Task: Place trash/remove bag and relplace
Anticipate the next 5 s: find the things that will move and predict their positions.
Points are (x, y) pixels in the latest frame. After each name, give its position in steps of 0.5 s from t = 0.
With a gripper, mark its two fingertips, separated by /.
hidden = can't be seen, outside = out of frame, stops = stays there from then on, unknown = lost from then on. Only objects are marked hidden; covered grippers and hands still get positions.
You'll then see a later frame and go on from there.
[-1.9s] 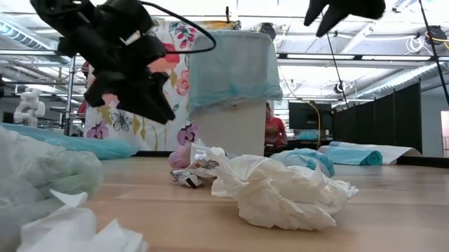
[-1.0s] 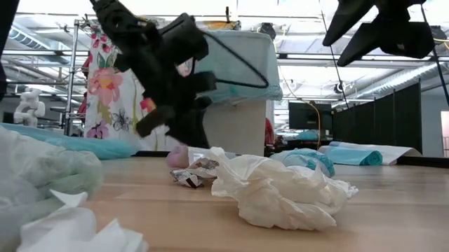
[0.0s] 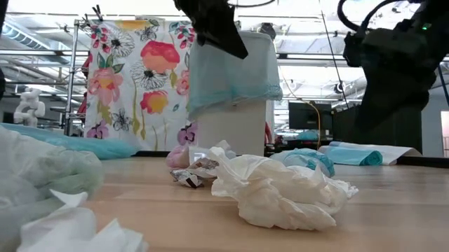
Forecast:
small pink plastic wad: hidden hidden hidden (258, 147) (262, 28) hidden hidden hidden hidden hidden hidden
robot's left gripper: (243, 55)/(244, 54) (227, 118)/(243, 112) (224, 156)/(245, 153) (250, 154)/(250, 154) (267, 24)/(267, 24) (230, 21)/(231, 20) (221, 34)/(229, 26) (214, 40)/(222, 35) (206, 18)/(212, 10) (159, 31)/(158, 23) (57, 66)/(30, 52)
robot's right gripper: (356, 128)/(361, 133) (358, 128)/(360, 133) (365, 129)/(365, 135) (367, 130)/(365, 136) (356, 130)/(355, 135) (346, 124)/(347, 130) (342, 120)/(343, 127) (342, 120)/(343, 127) (342, 120)/(344, 127) (334, 114)/(341, 125) (321, 98)/(331, 115)

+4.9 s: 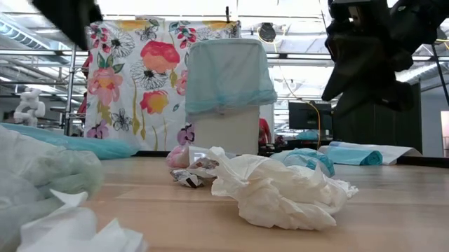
small blue plastic wad: hidden hidden hidden (118, 64) (201, 0) (222, 37) hidden hidden hidden hidden hidden
crumpled pink bag: (182, 158) (182, 158) (182, 158) (182, 158) (182, 158) (182, 158) (182, 158) (182, 158) (184, 136) (188, 79) (191, 23)
robot's left gripper: (82, 50)/(63, 32) (42, 120)/outside (46, 207)/(10, 218) (127, 71)/(125, 69) outside (222, 37)/(225, 34) (219, 38)/(226, 29) (180, 10)/outside (129, 41)/(130, 28) (103, 59)/(103, 44) (116, 71)/(115, 60)
robot's right gripper: (323, 101)/(333, 117) (313, 86)/(324, 105) (327, 81)/(338, 102) (331, 88)/(339, 108) (321, 131)/(328, 143) (285, 117)/(289, 131) (274, 102)/(276, 118) (216, 55)/(220, 71) (184, 136)/(194, 140) (182, 164)/(183, 164) (186, 17)/(186, 17)

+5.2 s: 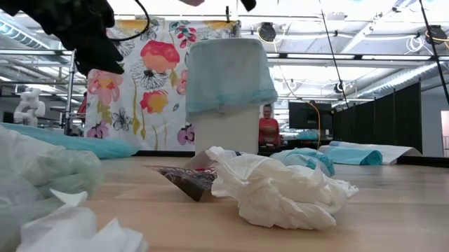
dark printed wrapper: (194, 181) (194, 181) (194, 181) (194, 181) (194, 181) (194, 181) (194, 181) (194, 181) (180, 181) (173, 182) (173, 182)
white cardboard packaging: (216, 161) (216, 161) (216, 161) (216, 161) (216, 161) (216, 161) (213, 160) (209, 158) (220, 154) (221, 129) (209, 72)
crumpled blue bag: (302, 164) (302, 164) (302, 164) (302, 164) (302, 164) (302, 164) (302, 164) (302, 164) (311, 165) (316, 166) (316, 166)
robot's left gripper: (124, 77)/(123, 66) (139, 89)/(141, 81) (139, 91)/(143, 83) (135, 91)/(137, 80) (127, 90)/(124, 77) (116, 105)/(110, 93) (148, 113)/(145, 96) (170, 141)/(170, 123) (184, 177)/(187, 163) (203, 159)/(208, 141) (218, 97)/(221, 75)
robot's right gripper: outside (224, 31)/(225, 31) (226, 38)/(232, 42) (225, 10)/(231, 18) (238, 39)/(248, 53) (250, 116)/(260, 125) (248, 125)/(256, 133) (239, 153)/(246, 160) (211, 169)/(211, 170) (204, 134)/(205, 136) (200, 71)/(201, 73)

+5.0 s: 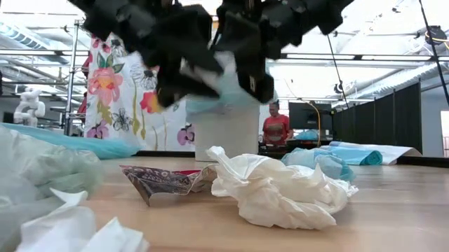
white bin with blue liner: (228, 99) (228, 99) (228, 99) (228, 99) (228, 99) (228, 99) (228, 99) (228, 99) (231, 99) (238, 98) (238, 99)
white cardboard packaging: (209, 72) (209, 44) (209, 16) (212, 37) (210, 38) (210, 36) (215, 34) (225, 30) (231, 29) hidden hidden
robot's left gripper: (218, 97)/(221, 75) (223, 11)/outside (207, 20)/(213, 15) (217, 39)/(224, 34) (215, 47)/(224, 40) (212, 44)/(221, 35) (218, 40)/(227, 29) (229, 35)/(237, 22) (243, 39)/(251, 31) (257, 43)/(266, 37) (246, 23)/(255, 18)
robot's right gripper: (200, 71)/(201, 73) outside (234, 17)/(234, 17) (244, 40)/(244, 40) (257, 45)/(257, 45) (262, 4)/(262, 4) outside outside stops

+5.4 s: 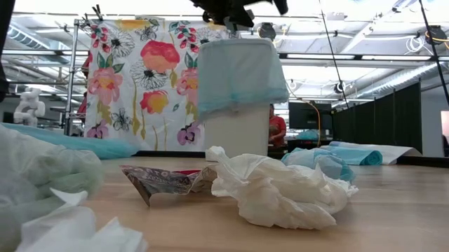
crumpled blue bag: (316, 166) (316, 166) (316, 166) (316, 166) (316, 166) (316, 166) (316, 166) (316, 166) (316, 166) (320, 142) (330, 81)
robot's left gripper: (243, 24)/(252, 23) (235, 19)/(242, 14) (212, 12)/(218, 3) (191, 34)/(203, 21) (177, 72)/(195, 60) (161, 55)/(172, 42) (116, 18)/outside (86, 43)/outside (120, 27)/outside (118, 32)/outside (119, 33)/outside
robot's right gripper: (241, 5)/(241, 5) (249, 35)/(249, 35) (272, 10)/(272, 10) (287, 16)/(287, 16) (281, 24)/(281, 24) (315, 50)/(315, 50) (304, 24)/(304, 24) (281, 2)/(281, 2) (311, 58)/(311, 62) (306, 139)/(306, 141) (335, 147)/(335, 147)

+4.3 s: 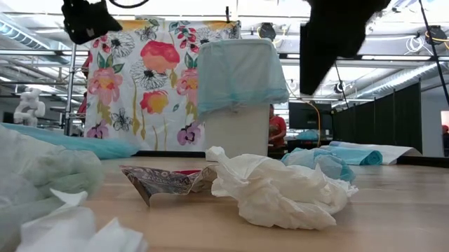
crumpled blue bag: (316, 166) (326, 105) (305, 38) (259, 16) (250, 40) hidden hidden hidden hidden hidden hidden
crumpled pale green bag: (35, 181) (35, 181) (35, 181) (35, 181) (35, 181) (35, 181) (35, 181) (35, 181) (35, 181) (35, 181) (56, 172)
white paper receipt: (79, 232) (79, 232) (79, 232) (79, 232) (79, 232) (79, 232) (79, 232) (79, 232) (79, 232) (79, 232) (92, 207)
robot's left gripper: (119, 30)/outside (118, 32)/outside (122, 35)/(119, 0) (129, 37)/(128, 6) (132, 40)/(133, 11) (125, 53)/(126, 28) (91, 40)/(74, 5) outside outside outside outside
robot's right gripper: (307, 90)/(306, 99) (304, 198)/(304, 193) (298, 20)/(298, 20) (245, 5)/(245, 5) (243, 35)/(251, 38) (243, 18)/(254, 25) outside outside outside outside outside

